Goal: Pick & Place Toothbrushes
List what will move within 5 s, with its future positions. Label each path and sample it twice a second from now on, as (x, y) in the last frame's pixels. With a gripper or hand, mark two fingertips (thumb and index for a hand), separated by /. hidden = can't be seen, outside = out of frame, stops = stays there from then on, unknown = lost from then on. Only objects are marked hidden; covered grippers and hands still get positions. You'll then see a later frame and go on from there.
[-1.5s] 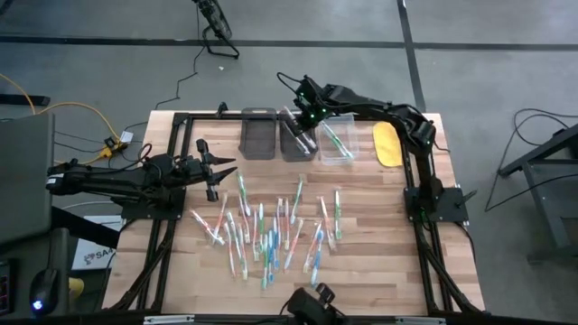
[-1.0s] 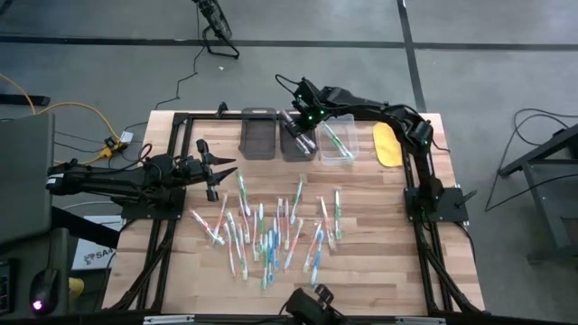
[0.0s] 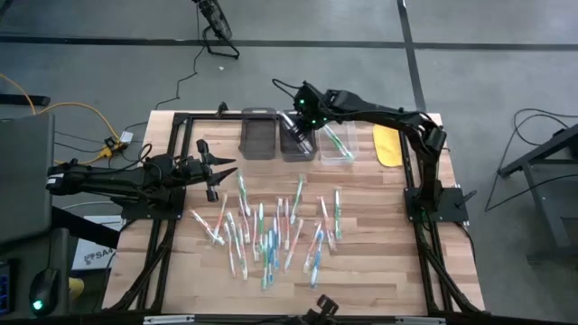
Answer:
robot's right gripper: (299, 128)/(303, 124) (290, 130)/(295, 126) (292, 126)/(297, 122) (290, 129)/(294, 127) (292, 129)/(292, 128) (296, 129)/(296, 129) (296, 135)/(299, 134) (313, 148)/(318, 145) (323, 162)/(328, 157) (331, 194)/(335, 191) (338, 204)/(347, 198)

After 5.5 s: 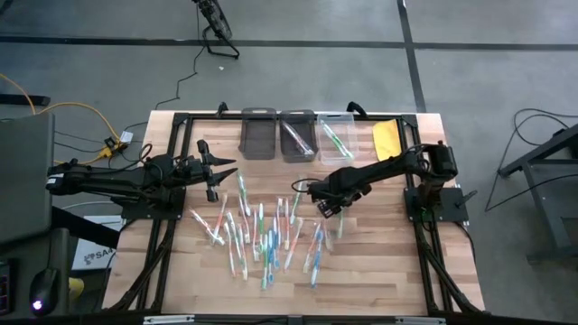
wrapped green toothbrush: (341, 213) (349, 215) (347, 197) (336, 141) stops
robot's right gripper: (340, 205)/(349, 200) (342, 206)/(343, 205) (335, 181)/(336, 181) (328, 132)/(329, 132) (333, 129)/(334, 129) (331, 132)/(334, 129) (333, 137)/(340, 131) (328, 168)/(335, 161) (324, 197)/(332, 192) (320, 205)/(327, 200) (322, 208)/(326, 205)

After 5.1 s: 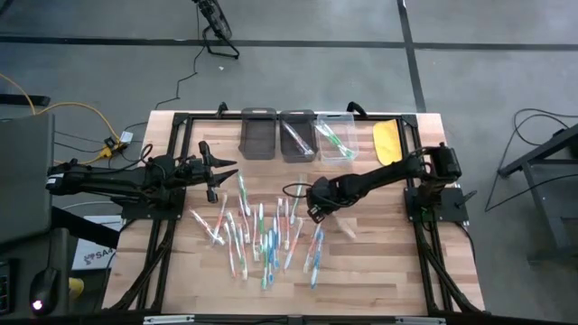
wrapped red toothbrush: (337, 218) (317, 190) (303, 153) (297, 134) stops
robot's right gripper: (324, 206)/(325, 205) (304, 189)/(304, 189) (290, 133)/(290, 132) (286, 113)/(286, 113) (289, 116)/(290, 115) (289, 122)/(292, 121) (294, 131)/(300, 127) (307, 159)/(312, 153) (321, 204)/(322, 196) (332, 225)/(329, 216) (329, 236)/(322, 231)

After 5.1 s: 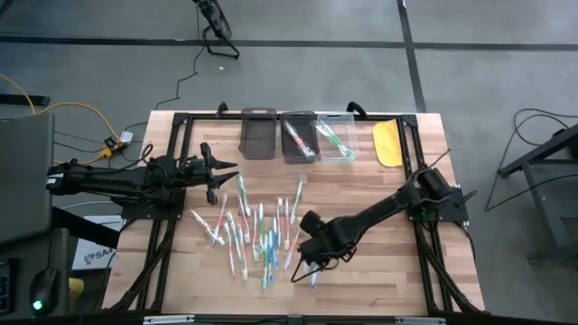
wrapped blue toothbrush: (317, 259) (316, 259) (312, 246) (311, 226) (310, 206) (305, 189) (288, 183) (270, 176) (264, 171) stops
robot's left gripper: (238, 166)/(238, 172) (238, 166)/(238, 172) (238, 166)/(238, 172) (238, 166)/(238, 172) (237, 166)/(238, 172) (238, 169)/(239, 175) (238, 172)/(238, 178) (249, 170)/(250, 177) (265, 171)/(265, 178) (263, 164)/(265, 181) (263, 161)/(265, 179)
robot's right gripper: (327, 238)/(320, 233) (326, 241)/(319, 235) (330, 237)/(330, 236) (364, 237)/(364, 237) (349, 222)/(349, 222) (316, 187)/(316, 187) (278, 176)/(278, 176) (264, 174)/(264, 174) stops

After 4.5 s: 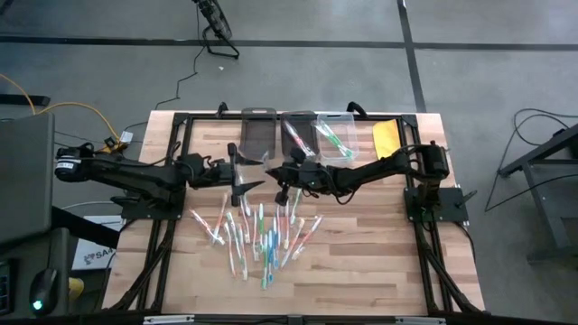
wrapped blue toothbrush: (266, 168) (264, 171) (261, 174) (251, 171) (255, 151) (257, 139) stops
hand on the left: outside outside outside outside outside (203, 322)/(196, 316) (227, 312)/(214, 306) (230, 308)/(216, 303) (228, 313)/(212, 313) outside outside
robot's left gripper: (263, 164)/(265, 181) (263, 161)/(265, 179) (264, 174)/(264, 175) (263, 169)/(264, 170) (259, 149)/(259, 151) (257, 139)/(257, 140) (261, 137)/(261, 138) (261, 134)/(260, 136) (263, 126)/(258, 134) (260, 130)/(260, 140) (254, 146)/(254, 156)
robot's right gripper: (266, 172)/(266, 171) (265, 175)/(265, 175) (265, 176)/(265, 176) (269, 181)/(271, 175) (281, 182)/(285, 170) (282, 182)/(286, 171) (282, 182)/(286, 171) (282, 182)/(286, 171) (285, 183)/(288, 172) (311, 212)/(311, 201) (316, 232)/(312, 224)

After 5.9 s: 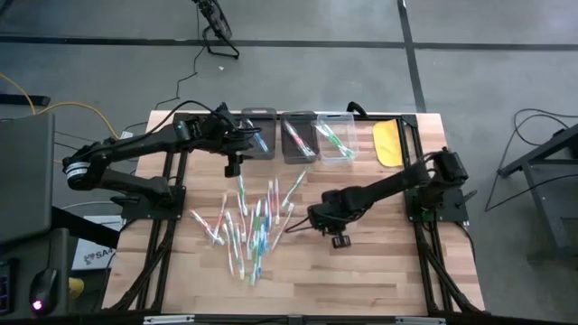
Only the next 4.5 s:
wrapped red toothbrush: (329, 216) (297, 169) (295, 128) (296, 133) (296, 136) stops
robot's left gripper: (252, 148)/(252, 157) (246, 146)/(247, 156) (241, 149)/(242, 159) stops
robot's right gripper: (330, 226)/(330, 226) (307, 180)/(307, 180) (305, 140)/(305, 140) (304, 142)/(304, 142) (307, 144)/(308, 143) (307, 134)/(313, 130) (305, 130)/(305, 130) (309, 132)/(309, 131) (314, 127)/(314, 127) (318, 122)/(318, 122)

